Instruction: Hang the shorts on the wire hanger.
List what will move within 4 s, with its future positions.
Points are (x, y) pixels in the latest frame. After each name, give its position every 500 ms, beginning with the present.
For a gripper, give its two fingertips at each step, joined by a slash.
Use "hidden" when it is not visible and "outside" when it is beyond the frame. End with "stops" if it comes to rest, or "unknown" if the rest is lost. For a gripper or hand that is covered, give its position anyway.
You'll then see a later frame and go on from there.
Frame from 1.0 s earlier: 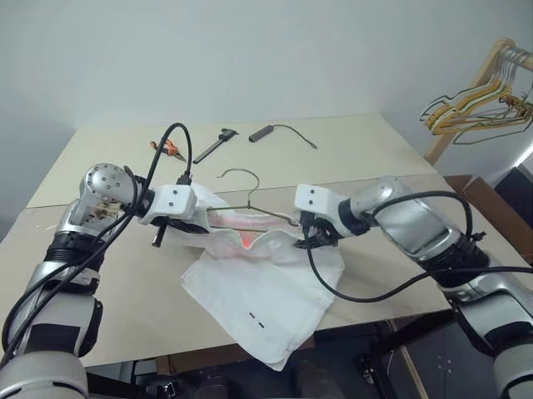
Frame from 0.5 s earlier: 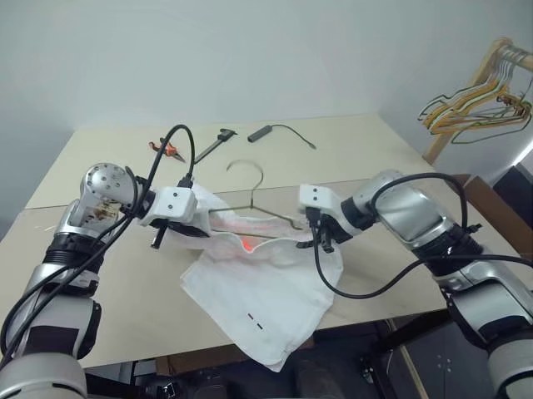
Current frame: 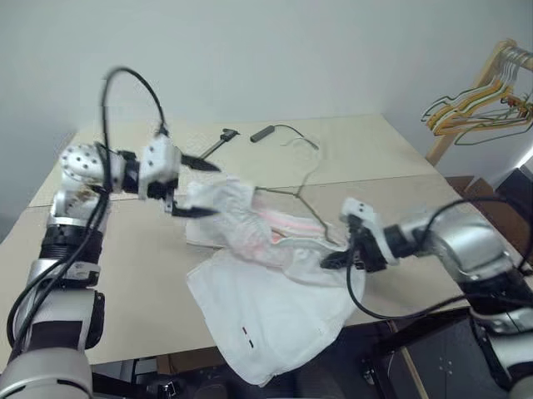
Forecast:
white shorts: (271, 278) (325, 261) (448, 223) (466, 236) (484, 250) (492, 261) (495, 268) (491, 284) (487, 309)
wire hanger: (292, 204) (396, 200) (526, 160) hidden hidden hidden hidden hidden hidden
left gripper: (222, 170)/(219, 212) (257, 103)/(282, 131) (283, 98)/(315, 126) (282, 104)/(313, 134) (281, 111)/(312, 143) (283, 116)/(312, 149) (278, 122)/(306, 157) (249, 153)/(275, 188) (216, 192)/(239, 224)
right gripper: (320, 263)/(321, 266) (385, 265)/(386, 268) (476, 215)/(476, 219) outside outside outside outside outside (339, 156)/(317, 192)

